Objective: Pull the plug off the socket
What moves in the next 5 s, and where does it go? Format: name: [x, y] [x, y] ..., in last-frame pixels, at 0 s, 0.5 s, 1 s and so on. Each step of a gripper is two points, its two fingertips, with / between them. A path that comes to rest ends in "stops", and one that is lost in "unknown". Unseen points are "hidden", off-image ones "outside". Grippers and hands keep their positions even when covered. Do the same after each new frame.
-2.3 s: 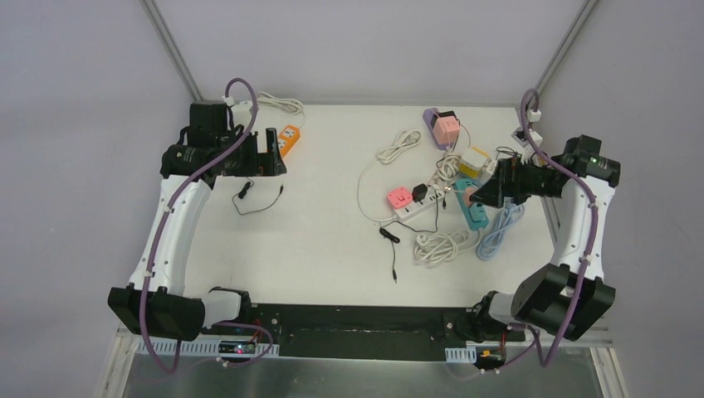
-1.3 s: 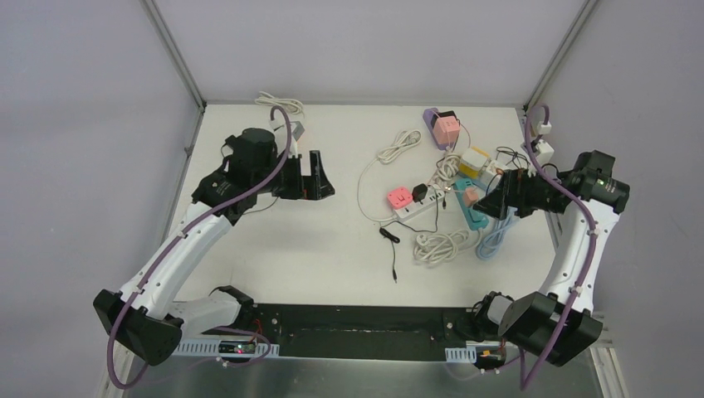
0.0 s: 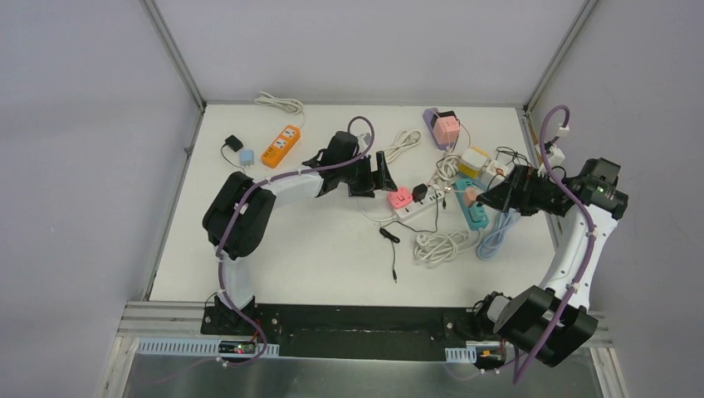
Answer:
pink plug adapter: [399, 198] [399, 198] [399, 198] [401, 199] [404, 201] [404, 200] [405, 201] [405, 203] [403, 207] [393, 213] [382, 219]
black power adapter: [419, 192] [419, 192] [419, 192] [421, 193] [422, 195] [422, 195] [422, 195] [421, 197] [419, 200] [411, 206] [401, 213]
white power strip: [419, 203] [419, 203] [419, 203] [420, 204] [421, 206] [421, 206] [421, 206] [420, 209] [417, 213] [409, 219] [400, 224]
robot's left gripper: [378, 192]/[398, 187] [388, 193]/[403, 184] [393, 193]/[404, 185] [395, 196]/[403, 192] [400, 197]/[407, 196] [404, 198]/[410, 200] [405, 201]/[411, 204] [410, 198]/[411, 199] [407, 203]/[409, 204] [396, 210]/[398, 212] [383, 217]/[384, 219]
robot's right gripper: [478, 197]/[497, 199] [478, 196]/[497, 198] [478, 196]/[497, 198] [478, 195]/[497, 197] [478, 195]/[497, 197] [478, 195]/[496, 197] [477, 196]/[495, 198] [460, 196]/[479, 192] [449, 207]/[452, 179] [431, 210]/[425, 182] [418, 228]/[413, 203]

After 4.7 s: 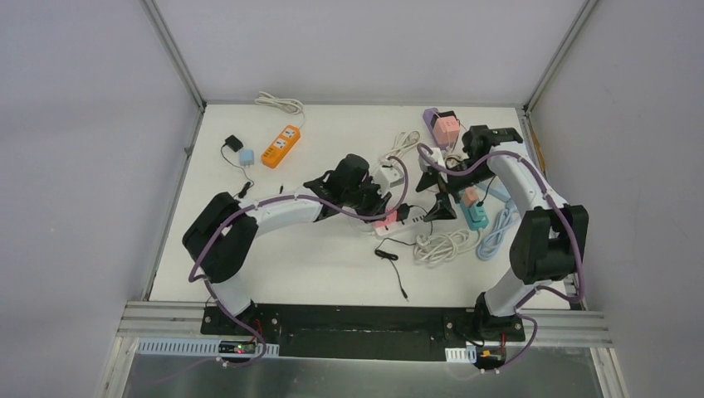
pink plug adapter: [384, 218] [382, 219] [382, 220] [383, 221] [381, 223] [383, 220] [379, 221] [376, 222] [360, 210] [334, 195] [283, 188]
robot's left gripper: [386, 214]/[388, 217] [383, 217]/[384, 220] [383, 218]/[384, 221] [383, 219]/[384, 221] [383, 220]/[384, 222] [382, 218]/[384, 220] [380, 219]/[382, 222] [377, 218]/[378, 220] [375, 216]/[377, 218] [337, 188]/[339, 189] [275, 183]/[277, 183]
robot's right gripper: [424, 220]/[416, 192] [414, 221]/[410, 197] [401, 219]/[398, 201] [403, 223]/[402, 215] [402, 222]/[401, 215] [403, 222]/[401, 214] [401, 222]/[400, 215] [399, 223]/[398, 216] [400, 224]/[398, 216] [397, 222]/[397, 197] [406, 210]/[408, 183]

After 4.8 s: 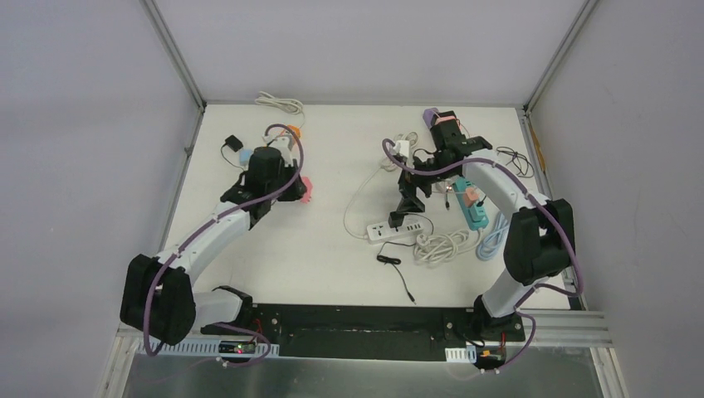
pink plug adapter: [301, 189] [262, 187] stops
black power adapter: [396, 219] [396, 219] [396, 219] [396, 219] [396, 219] [396, 219] [396, 219] [395, 218] [394, 217] [380, 208] [375, 203]
white power strip: [395, 229] [395, 229] [395, 229] [395, 229] [395, 229] [395, 229] [395, 229] [395, 229] [395, 230] [384, 219] [383, 211]
robot's left gripper: [303, 186]/[305, 186] [263, 181]/[265, 180] [247, 180]/[264, 171] [228, 164]/[256, 152] [295, 175]/[316, 169] [363, 197]/[378, 220] [388, 201]/[396, 224] [401, 209]/[405, 224] [402, 215]/[403, 221] [382, 202]/[387, 204] [375, 195]/[380, 195]
robot's right gripper: [397, 211]/[399, 185] [420, 214]/[424, 188] [435, 219]/[444, 196] [439, 216]/[450, 195] [438, 215]/[449, 198] [438, 214]/[449, 198] [439, 216]/[451, 201] [440, 216]/[452, 201] [440, 215]/[452, 201] [427, 211]/[439, 200] [399, 203]/[411, 207]

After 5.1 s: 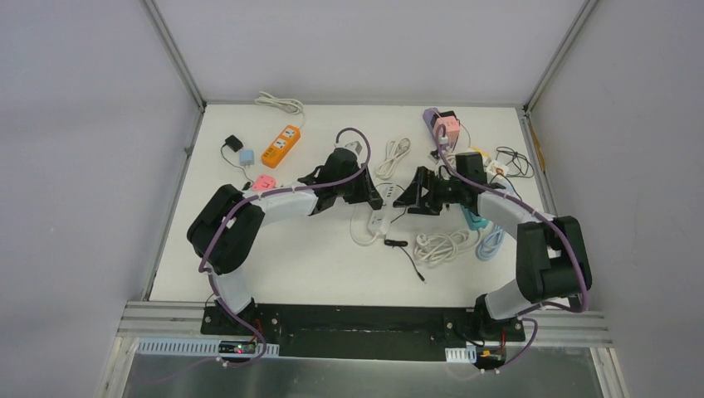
black power adapter: [375, 202] [376, 201] [377, 201] [378, 200] [379, 199] [378, 198] [377, 198] [376, 198] [374, 197] [372, 194] [372, 179]
robot's left gripper: [375, 196]/[380, 195] [375, 195]/[381, 193] [376, 195]/[381, 193] [377, 195]/[382, 194] [376, 193]/[381, 192] [377, 193]/[383, 192] [375, 192]/[381, 191] [373, 193]/[379, 191] [369, 191]/[375, 189] [366, 191]/[372, 190] [370, 175]/[376, 174]
robot's right gripper: [394, 204]/[407, 210] [379, 207]/[393, 215] [379, 211]/[395, 220] [381, 214]/[387, 218] [381, 214]/[387, 218] [381, 213]/[386, 216] [380, 213]/[386, 216] [381, 212]/[386, 215] [380, 212]/[385, 214] [378, 213]/[382, 215] [381, 222]/[386, 223]

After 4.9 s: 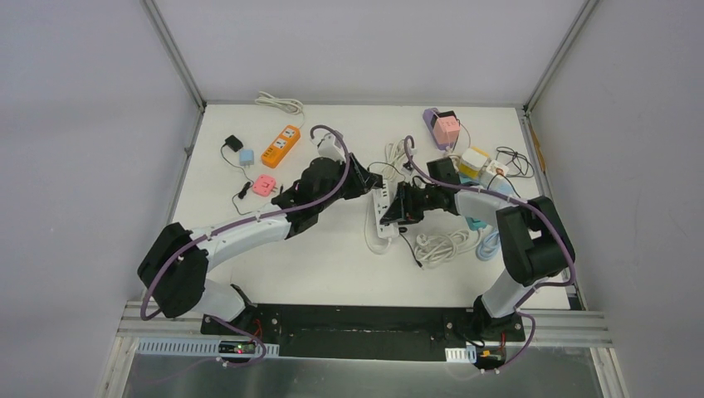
black power adapter: [374, 181] [358, 166] [333, 114] [288, 88] [253, 172] [249, 199] [249, 209] [248, 213] stops
white power strip: [385, 210] [383, 213] [374, 233] [379, 227] [386, 220] stops
robot's left gripper: [371, 176]/[376, 175] [353, 162]/[359, 161] [327, 109]/[333, 107] [278, 75]/[285, 74] [248, 171]/[255, 168] [243, 196]/[248, 192] [244, 205]/[249, 201] [243, 208]/[248, 203] [239, 215]/[252, 202] [241, 206]/[256, 190] [263, 201]/[277, 187]
robot's right gripper: [381, 221]/[386, 223] [382, 227]/[385, 226] [377, 247]/[380, 246] [383, 237]/[387, 236] [385, 231]/[390, 231] stops

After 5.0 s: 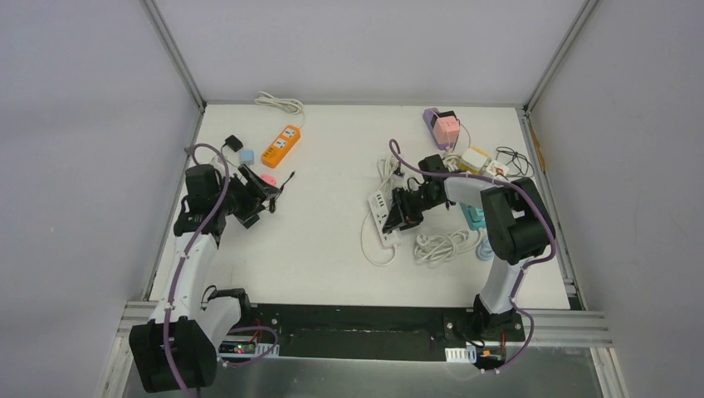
white power strip: [384, 219] [386, 218] [387, 218] [388, 218] [388, 219] [388, 219] [367, 203] [358, 195] [339, 190] stops
robot's left gripper: [266, 201]/[279, 187] [314, 217]/[331, 210] [334, 229]/[358, 233] [349, 223]/[370, 230] [361, 231]/[371, 234] [369, 229]/[369, 229] [325, 186]/[325, 186] [297, 156]/[297, 156] [271, 140]/[282, 140] [297, 151]/[311, 152] [347, 207]/[349, 207]
robot's right gripper: [384, 230]/[388, 231] [381, 223]/[398, 222] [401, 215]/[413, 209] [435, 219]/[448, 205] [436, 219]/[448, 209] [436, 219]/[447, 209] [435, 220]/[445, 211] stops

